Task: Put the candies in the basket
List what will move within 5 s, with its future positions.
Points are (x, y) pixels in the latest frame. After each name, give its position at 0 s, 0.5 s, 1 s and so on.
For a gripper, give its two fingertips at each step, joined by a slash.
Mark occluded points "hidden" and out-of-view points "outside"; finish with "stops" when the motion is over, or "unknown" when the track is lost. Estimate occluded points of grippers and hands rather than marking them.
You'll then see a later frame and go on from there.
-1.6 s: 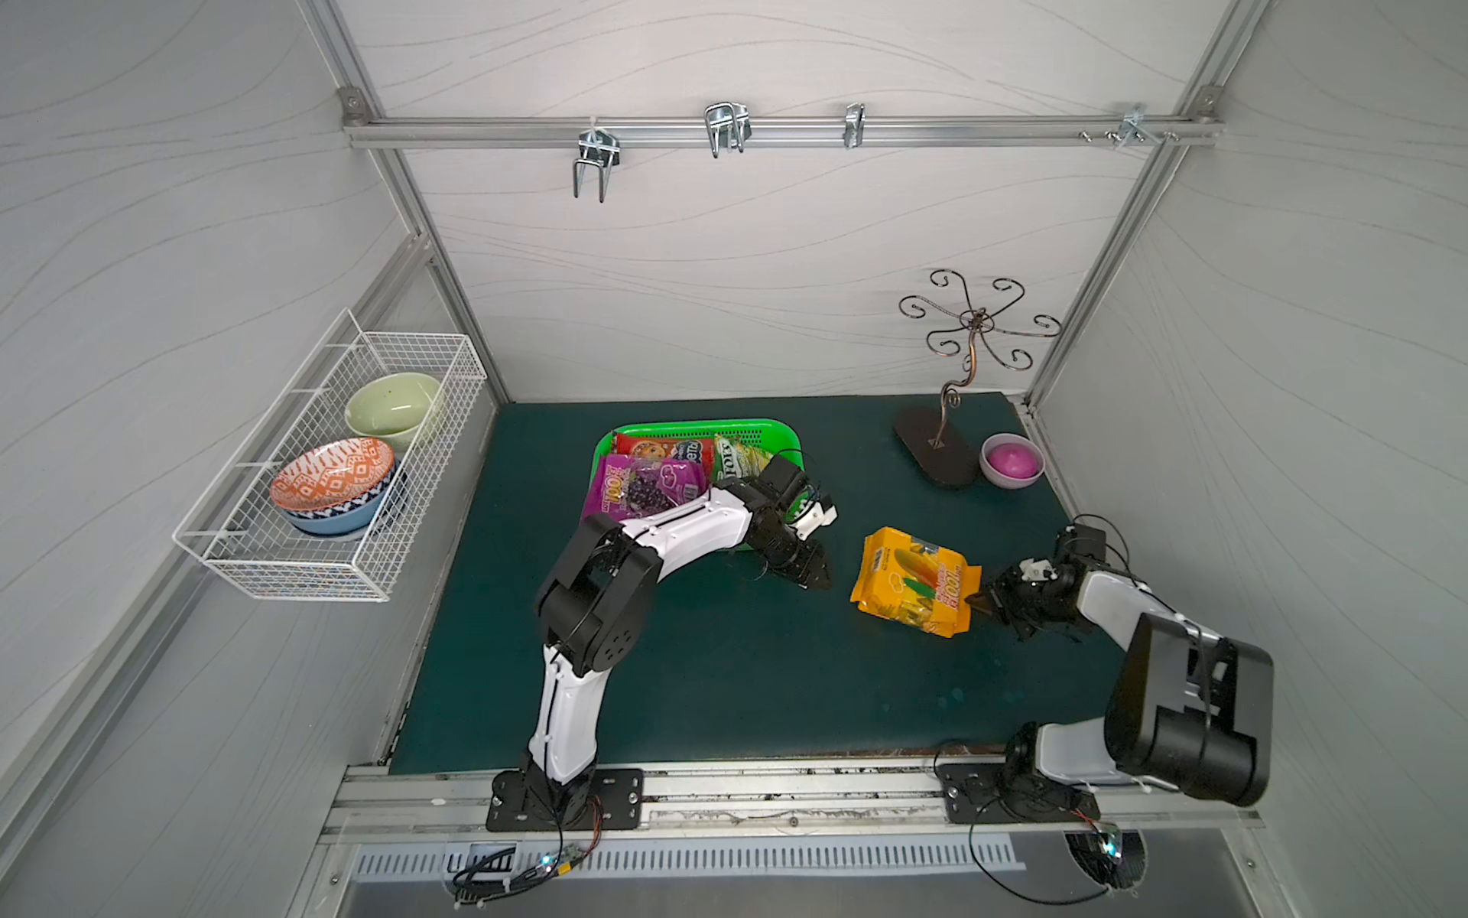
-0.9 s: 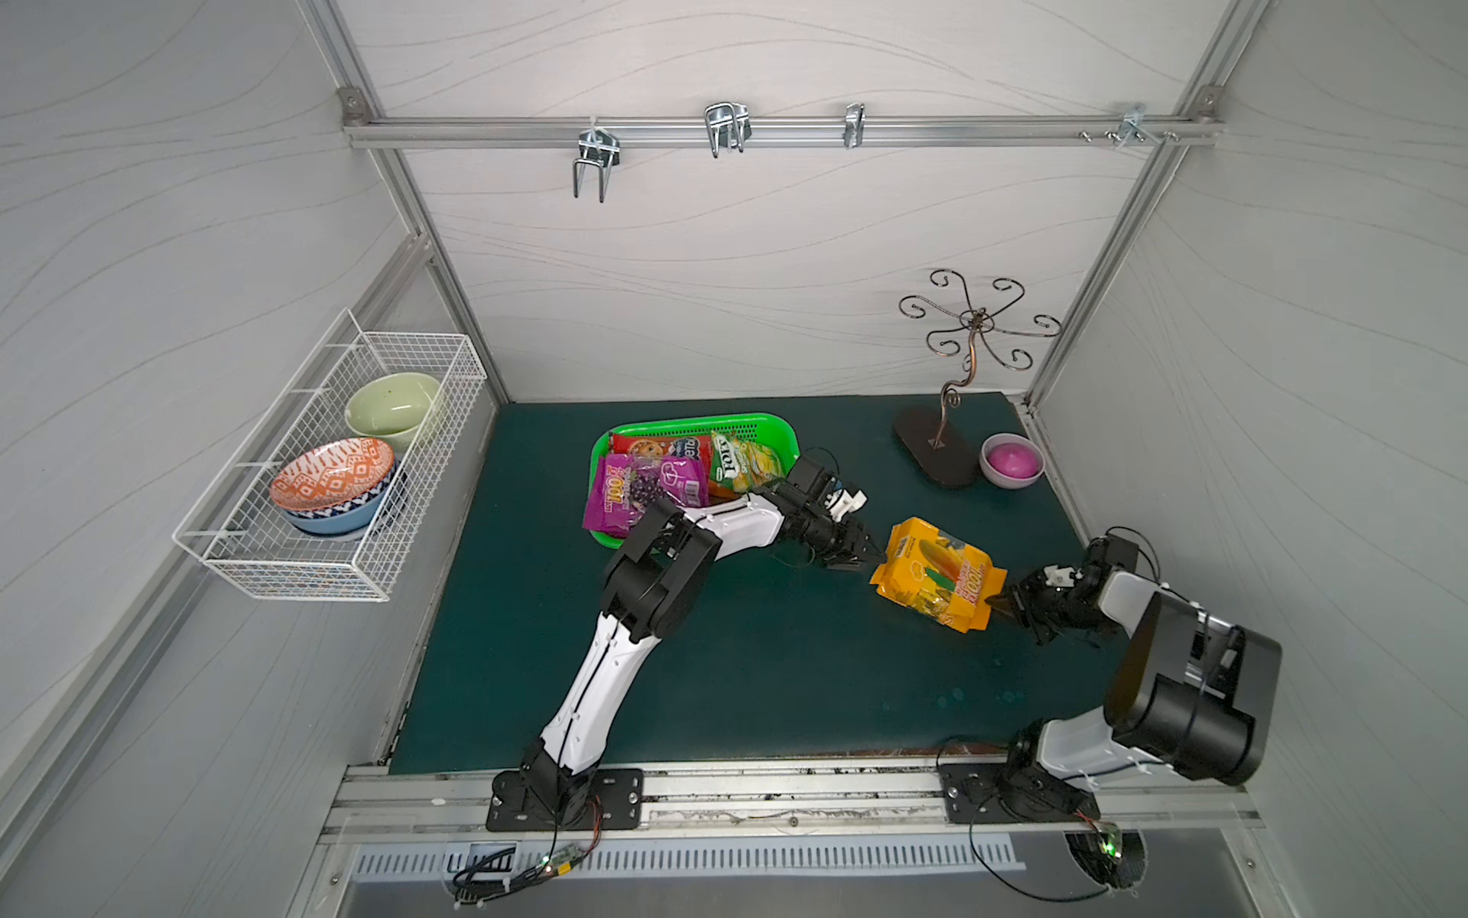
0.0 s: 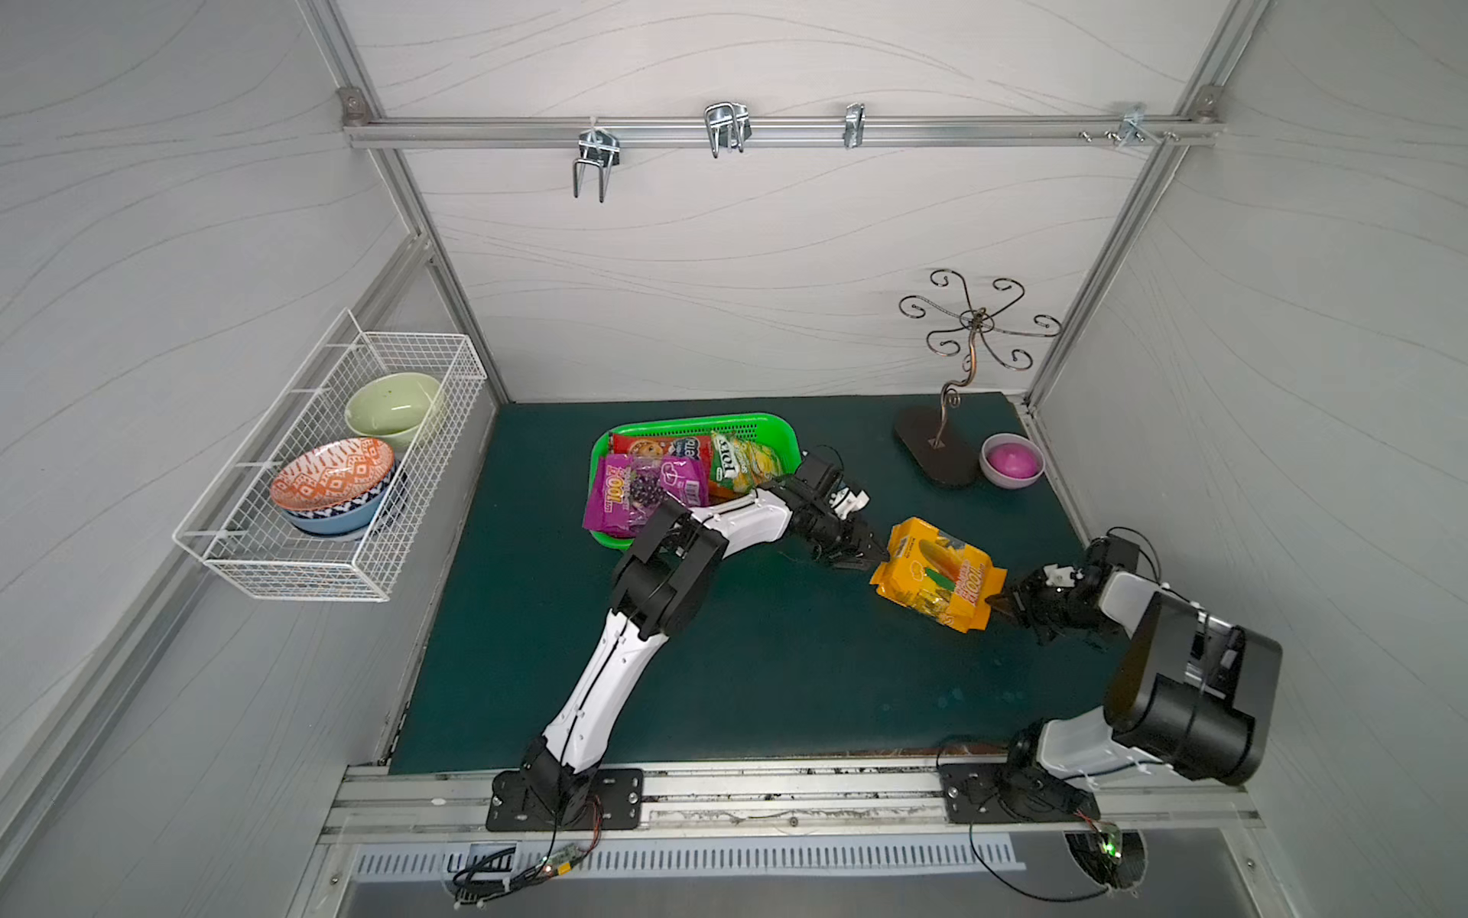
yellow candy bag: (938, 574) (944, 572) (948, 571) (949, 571) (946, 571) (945, 563) (938, 536) (874, 490) (791, 459) (758, 459) (747, 469)
left gripper: (876, 569)/(890, 551) (889, 568)/(900, 552) (899, 564)/(906, 553) (900, 560)/(905, 553) (897, 560)/(902, 553) (892, 554)/(897, 547) (887, 525)/(892, 518) (826, 475)/(831, 468) (742, 457)/(746, 450) (706, 468)/(711, 460) (692, 484)/(697, 475)
right gripper: (991, 606)/(993, 599) (992, 604)/(995, 598) (993, 604)/(995, 597) (993, 604)/(995, 597) (992, 603)/(994, 596) (994, 587)/(996, 580) (988, 563)/(990, 556) (920, 521)/(923, 515) (839, 473)/(841, 467) (808, 460)/(811, 453) (799, 461)/(802, 454)

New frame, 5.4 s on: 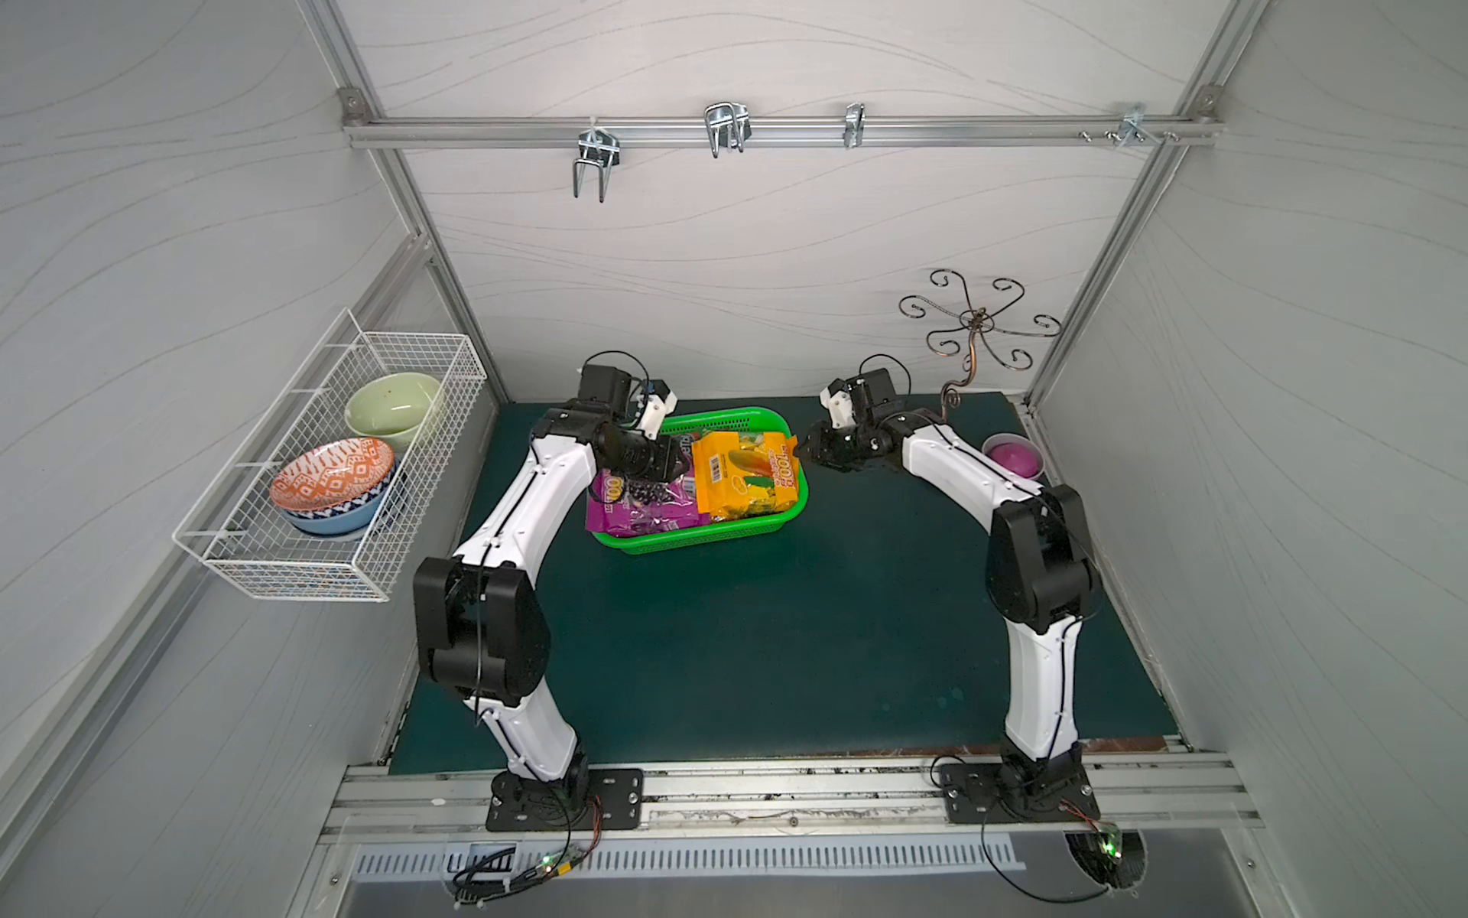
yellow candy bag: (745, 473) (745, 473) (745, 473) (745, 475) (745, 475) (745, 475) (746, 476) (757, 486) (803, 516) (828, 532) (828, 532)
green plastic basket: (695, 477) (695, 477) (695, 477) (695, 477) (695, 477) (695, 477) (696, 478) (709, 486) (754, 509) (778, 521) (778, 521)
purple candy bag: (647, 491) (647, 491) (647, 491) (647, 491) (647, 491) (647, 491) (647, 492) (657, 497) (697, 517) (718, 528) (718, 528)
red candy bag: (656, 457) (656, 457) hidden hidden hidden (656, 457) (656, 457) (668, 462) (715, 478) (741, 487) (741, 487)
left gripper: (684, 473)/(688, 457) (711, 456)/(715, 443) (726, 474)/(728, 465) (723, 481)/(725, 471) (692, 472)/(694, 462) (657, 467)/(659, 455) (650, 480)/(652, 468) (644, 481)/(646, 466) (641, 486)/(644, 455) (635, 507)/(635, 461) (622, 555)/(616, 513)
right gripper: (798, 457)/(801, 443) (794, 443)/(796, 432) (783, 455)/(785, 448) (775, 472)/(777, 465) (788, 476)/(789, 466) (804, 480)/(804, 466) (799, 490)/(799, 476) (810, 500)/(810, 486) (856, 533)/(859, 504) (915, 528)/(915, 482) (934, 570)/(931, 534)

